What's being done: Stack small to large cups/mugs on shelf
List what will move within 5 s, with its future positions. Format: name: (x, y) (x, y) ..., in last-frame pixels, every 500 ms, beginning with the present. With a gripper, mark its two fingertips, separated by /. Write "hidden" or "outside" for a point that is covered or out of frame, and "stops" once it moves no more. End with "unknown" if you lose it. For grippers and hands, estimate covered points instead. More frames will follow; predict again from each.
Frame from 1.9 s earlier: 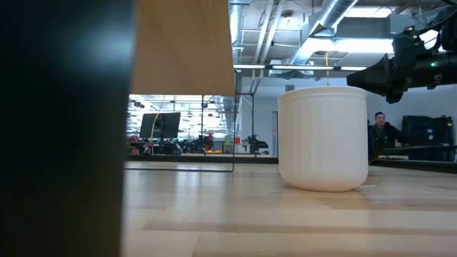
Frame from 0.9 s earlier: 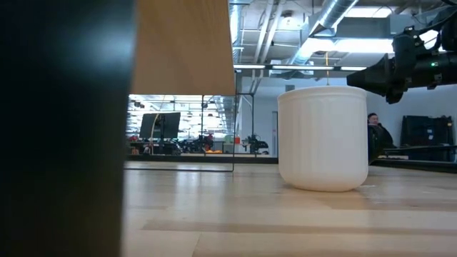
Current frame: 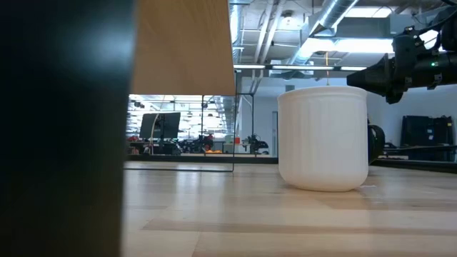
robot's left gripper: outside outside outside outside outside (133, 31)/(141, 28) (126, 60)/(128, 55) (119, 58)/(116, 50) (114, 53)/(107, 45) (123, 54)/(117, 48) (128, 64)/(122, 60)
robot's right gripper: (348, 77)/(349, 82) (348, 77)/(349, 82) (348, 77)/(349, 82) (348, 77)/(349, 82) (348, 77)/(349, 81) (349, 77)/(349, 81) (349, 75)/(348, 79) (351, 61)/(349, 65) (356, 43)/(353, 48) (350, 69)/(349, 72) (342, 88)/(342, 91)

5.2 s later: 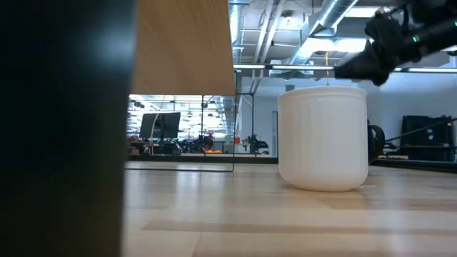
dark mug with handle: (353, 145) (353, 145) (353, 145) (353, 145) (352, 145) (350, 145) (348, 144) (332, 121) (315, 73) (321, 24) (336, 7)
robot's right gripper: (335, 70)/(336, 74) (333, 65)/(334, 69) (349, 86)/(355, 92) (367, 99)/(377, 105) (368, 122)/(379, 124) (357, 134)/(366, 135) (359, 135)/(363, 135) (348, 121)/(351, 122) (340, 67)/(341, 70) (357, 5)/(355, 14) outside

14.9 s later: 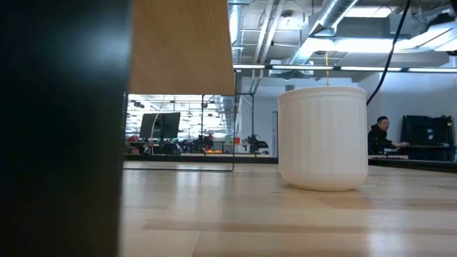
robot's right gripper: outside outside outside outside outside outside outside outside outside outside/(259, 8) (298, 21)/(284, 36)

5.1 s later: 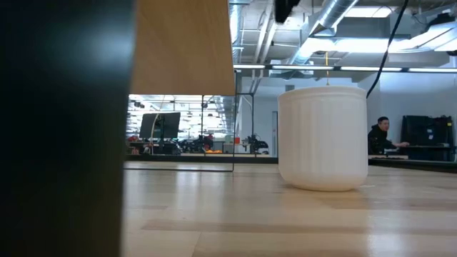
robot's right gripper: (299, 12)/(285, 27) outside outside (339, 35)/(329, 47) (336, 47)/(327, 57) (338, 42)/(327, 53) (337, 44)/(329, 61) (363, 93)/(348, 105) (364, 113)/(340, 116) (359, 125)/(334, 126) (364, 118)/(344, 122)

